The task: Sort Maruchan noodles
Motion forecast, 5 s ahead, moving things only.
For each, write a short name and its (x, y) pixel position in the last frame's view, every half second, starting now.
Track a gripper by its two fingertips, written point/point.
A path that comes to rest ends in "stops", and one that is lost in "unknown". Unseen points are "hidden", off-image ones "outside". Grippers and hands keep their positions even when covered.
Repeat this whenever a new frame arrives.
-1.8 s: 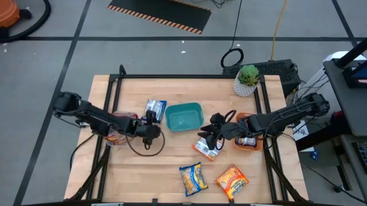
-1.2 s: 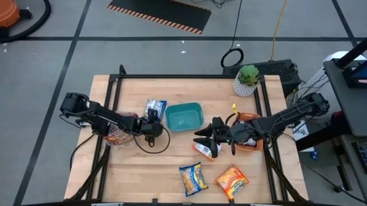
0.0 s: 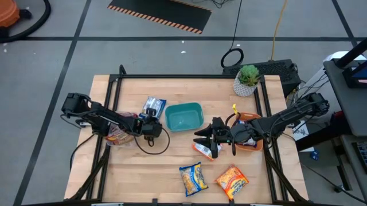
blue noodle packet: (153, 109) (153, 111) (154, 117) (152, 128) (149, 140) (148, 144) (147, 144) (147, 142) (150, 141) (160, 133) (181, 123)
robot's left gripper: (158, 119)/(157, 122) (158, 120)/(158, 120) (157, 117)/(157, 117) (150, 121)/(150, 121) (147, 137)/(147, 137) (146, 143)/(146, 143) (148, 141)/(148, 141) (149, 139)/(149, 139) (149, 137)/(148, 140) (148, 127)/(149, 136) (145, 121)/(147, 129)
robot's right gripper: (193, 139)/(194, 134) (193, 139)/(194, 134) (191, 140)/(192, 134) (175, 141)/(176, 134) (160, 146)/(162, 135) (157, 146)/(158, 133) (154, 146)/(155, 133) (154, 142)/(155, 136) (154, 141)/(154, 137) (163, 137)/(163, 133) (183, 128)/(185, 124)

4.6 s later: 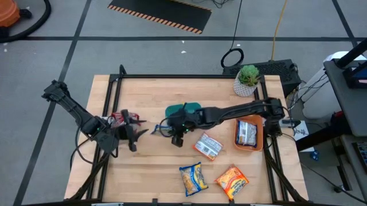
blue noodle packet: (163, 130) (188, 120) (208, 117) (225, 118) (235, 119) (246, 117) (241, 123) (238, 124) (232, 125) (232, 135) (229, 134)
robot's right gripper: (167, 134)/(168, 130) (188, 124)/(190, 120) (209, 122)/(212, 119) (228, 120)/(231, 118) (239, 119)/(242, 118) (249, 118)/(252, 117) (242, 125)/(247, 124) (242, 127)/(247, 126) (237, 124)/(242, 123) (239, 124)/(245, 123) (241, 129)/(246, 127)

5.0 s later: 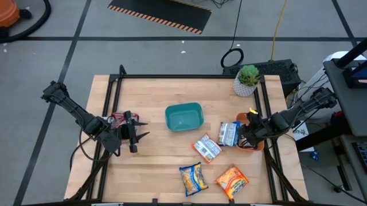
blue noodle packet: (229, 134) (229, 134) (228, 134) (227, 134) (226, 135) (224, 135) stops
orange plastic container: (249, 132) (249, 132) (249, 132) (250, 132) (250, 131) (248, 127) (244, 125) (244, 125) (246, 124) (250, 123) (251, 123)
blue noodle packet: (247, 135) (247, 135) (247, 135) (247, 135) (248, 134) (247, 132) (243, 129) (243, 129) (245, 128) (248, 127) (248, 126)
robot's right gripper: (241, 129)/(246, 127) (239, 133)/(244, 133) (236, 131)/(241, 131) (234, 128)/(239, 127) (233, 131)/(237, 130) (231, 128)/(233, 128) (228, 122)/(230, 121) (219, 120)/(220, 120) (218, 120)/(218, 120) (233, 117)/(233, 117) (217, 126)/(218, 125)

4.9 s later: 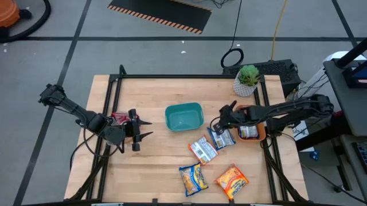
blue noodle packet: (221, 136) (221, 136) (221, 136) (221, 135) (221, 134) (223, 132) (233, 128) (243, 125) (247, 125) stops
robot's right gripper: (218, 122)/(218, 122) (214, 140)/(217, 136) (218, 136)/(221, 130) (217, 135)/(219, 128) (218, 133)/(219, 129) (218, 128)/(218, 128) (220, 119)/(220, 119) (245, 118)/(245, 118) (247, 119)/(247, 119) (249, 122)/(250, 121) (239, 129)/(242, 126)

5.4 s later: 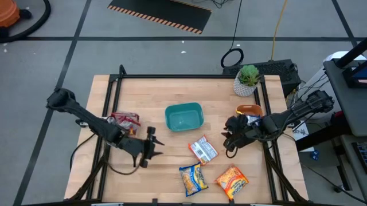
blue noodle packet: (193, 179) (193, 179) (193, 179) (194, 180) (195, 179) (194, 175) (189, 166) (181, 156) (174, 146) (171, 142) (172, 141)
robot's left gripper: (164, 145)/(163, 153) (169, 153)/(167, 160) (170, 160)/(167, 168) (182, 166)/(178, 176) (185, 166)/(181, 176) (187, 168)/(187, 169) (181, 149)/(181, 150) (168, 135)/(168, 136) stops
robot's right gripper: (222, 133)/(224, 129) (209, 136)/(210, 132) (209, 136)/(211, 132) (209, 138)/(211, 134) (210, 140)/(211, 136) (210, 140)/(211, 136) (203, 134)/(204, 130) (189, 137)/(191, 133) (179, 145)/(180, 138) (178, 148)/(180, 136) (176, 145)/(178, 134)

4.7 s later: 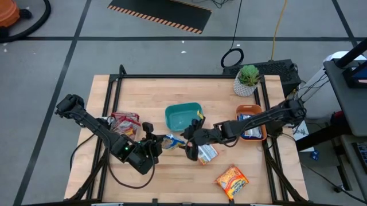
blue noodle packet: (171, 142) (172, 141) (171, 141) (171, 141) (174, 140) (181, 137) (204, 132) (227, 127) (246, 124) (248, 124) (250, 126)
robot's left gripper: (166, 135)/(166, 135) (167, 134)/(167, 135) (167, 134)/(167, 134) (167, 134)/(167, 134) (164, 130)/(166, 138) (153, 128)/(156, 137) (149, 128)/(152, 137) (147, 129)/(150, 137) (149, 127)/(152, 135) (150, 129)/(153, 138) (150, 131)/(152, 139)
robot's right gripper: (178, 146)/(180, 136) (176, 145)/(177, 136) (175, 143)/(176, 137) (175, 140)/(176, 137) (177, 140)/(177, 136) (182, 133)/(183, 132) (188, 128)/(188, 128) (222, 120)/(222, 120) (251, 118)/(251, 118) (253, 118)/(253, 118) (256, 118)/(257, 117)

